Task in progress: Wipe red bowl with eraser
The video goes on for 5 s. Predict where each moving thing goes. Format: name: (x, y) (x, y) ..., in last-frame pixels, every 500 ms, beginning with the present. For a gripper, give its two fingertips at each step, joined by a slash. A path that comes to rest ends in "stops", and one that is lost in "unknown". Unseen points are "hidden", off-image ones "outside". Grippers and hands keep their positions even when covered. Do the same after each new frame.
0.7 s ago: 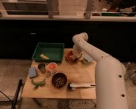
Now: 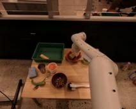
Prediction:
eraser: (72, 56) (72, 56) (72, 57) (72, 57) (71, 56) (68, 57) (69, 59) (71, 58) (72, 56) (69, 56) (68, 58)
robot's right gripper: (75, 55)/(75, 55) (73, 57)/(72, 56) (75, 57)/(74, 57) (76, 56)/(75, 56) (74, 55)/(73, 55) (71, 56)/(70, 56) (72, 58)/(72, 58) (76, 58)/(75, 57) (75, 55)/(75, 55) (72, 55)/(71, 55) (70, 57)/(70, 56)

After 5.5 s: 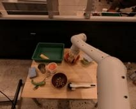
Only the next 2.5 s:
eraser: (71, 59) (71, 58) (69, 56) (69, 58) (70, 59) (72, 58)
robot's right gripper: (73, 58)/(73, 57) (74, 56)/(74, 56) (72, 55)/(71, 55) (70, 56)/(70, 56) (73, 58)/(72, 58) (76, 57)/(75, 56)

